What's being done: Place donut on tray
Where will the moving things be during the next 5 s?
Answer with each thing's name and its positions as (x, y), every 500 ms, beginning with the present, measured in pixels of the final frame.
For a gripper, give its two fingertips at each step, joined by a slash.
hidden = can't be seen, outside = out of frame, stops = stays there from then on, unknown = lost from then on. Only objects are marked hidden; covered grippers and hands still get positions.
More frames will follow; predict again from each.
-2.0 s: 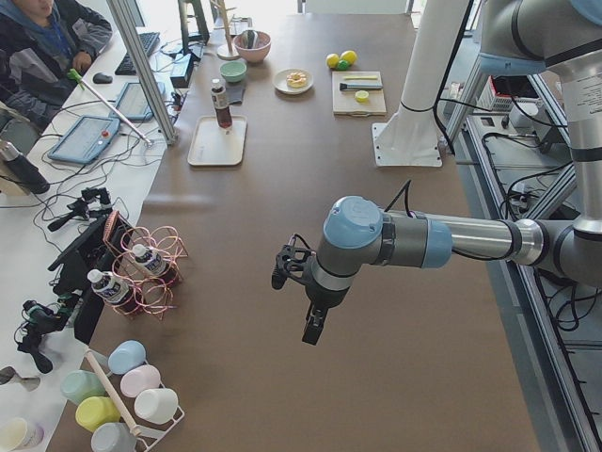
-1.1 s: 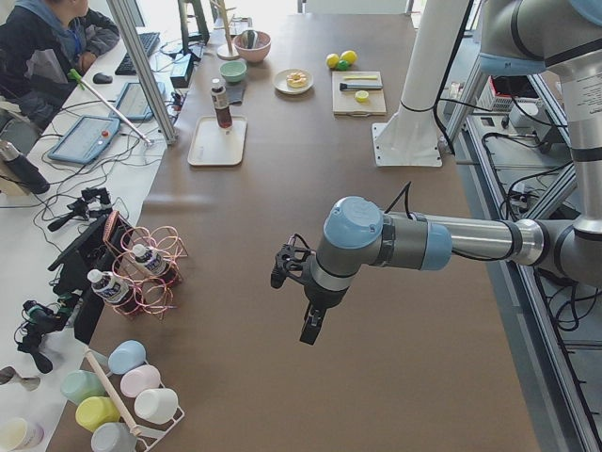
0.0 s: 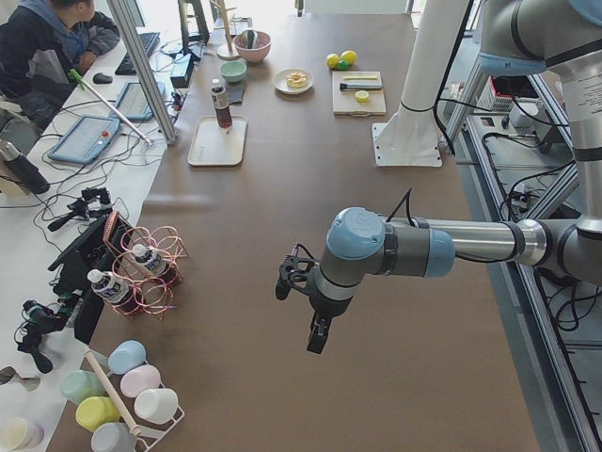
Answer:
white round plate: (293, 82) (293, 82) (293, 82) (293, 82) (293, 82) (292, 82) (291, 82) (289, 85) (285, 92) (290, 95) (298, 97)
yellow glazed donut: (296, 79) (296, 79) (296, 79) (296, 79) (296, 79) (296, 79) (296, 80) (294, 83) (291, 90) hidden hidden
robot's left gripper: (311, 347)/(320, 311) (312, 349)/(320, 313) (312, 350)/(320, 314) (311, 349)/(319, 313) (310, 348)/(318, 313) (309, 348)/(318, 312) (309, 348)/(318, 312) (308, 343)/(316, 307) (292, 297)/(300, 264) (287, 211)/(290, 183) (299, 141)/(297, 117)
robot's right gripper: (298, 16)/(295, 8) (292, 43)/(291, 36) (291, 60)/(291, 54) (291, 69)/(291, 63) (291, 71)/(291, 66) (291, 72)/(291, 68) (291, 70)/(291, 70) (284, 70)/(284, 70) (281, 78)/(281, 78) (289, 89)/(289, 89) (296, 88)/(296, 87)

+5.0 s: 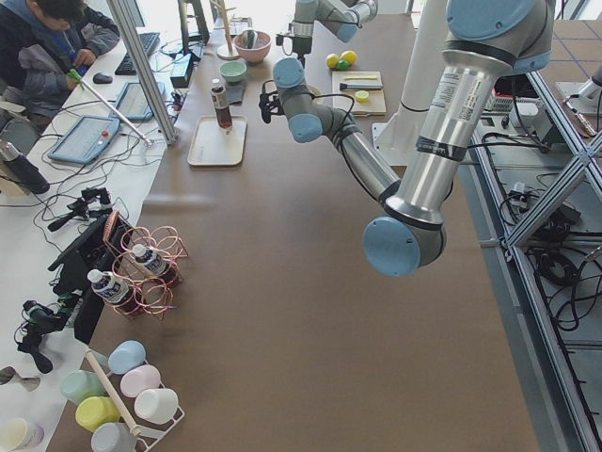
white round plate: (298, 97) (302, 99) (306, 101) (309, 103) (309, 103) (302, 105) (282, 112) (241, 127) (232, 131) (223, 135) (215, 139)
yellow glazed donut: hidden hidden hidden hidden hidden hidden (286, 109) (243, 124) (234, 128) (226, 132) (217, 137)
robot's left gripper: (299, 141)/(296, 118) (308, 126)/(305, 105) (312, 125)/(310, 108) (313, 122)/(311, 112) (312, 117)/(312, 116) (312, 117)/(312, 116) (296, 124)/(296, 123) (258, 138)/(257, 137) (230, 149)/(229, 148) (225, 151)/(224, 151) (235, 148)/(235, 147)
robot's right gripper: (296, 88)/(296, 88) (303, 85)/(303, 85) (306, 86)/(306, 86) (307, 85)/(307, 85) (308, 86)/(308, 85) (308, 86)/(311, 81) (301, 79)/(304, 73) (298, 73)/(297, 64) (297, 56)/(294, 47) (298, 46)/(294, 37) (299, 44)/(294, 35)

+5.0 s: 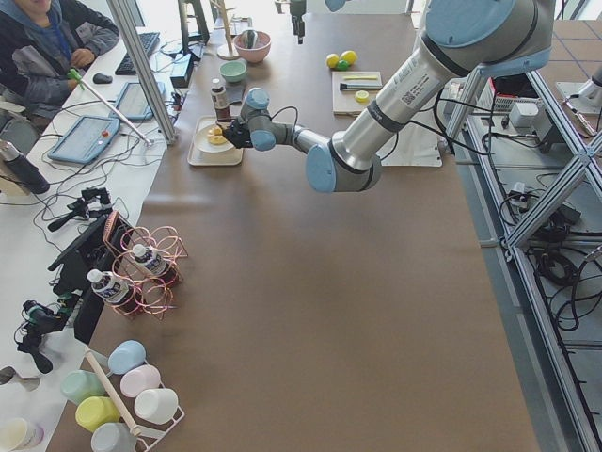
robot's left gripper: (235, 148)/(235, 147) (236, 149)/(236, 149) (234, 153)/(233, 152) (240, 156)/(233, 149) (255, 169)/(246, 150) (260, 199)/(261, 178) (269, 266)/(281, 241) (290, 317)/(304, 288) (299, 328)/(313, 298) stops
robot's right gripper: (299, 44)/(294, 35) (299, 44)/(295, 35) (299, 44)/(295, 35) (299, 44)/(294, 35) (294, 36)/(288, 27) (291, 22)/(285, 14) (293, 16)/(288, 8) (298, 10)/(295, 2) (300, 8)/outside stops

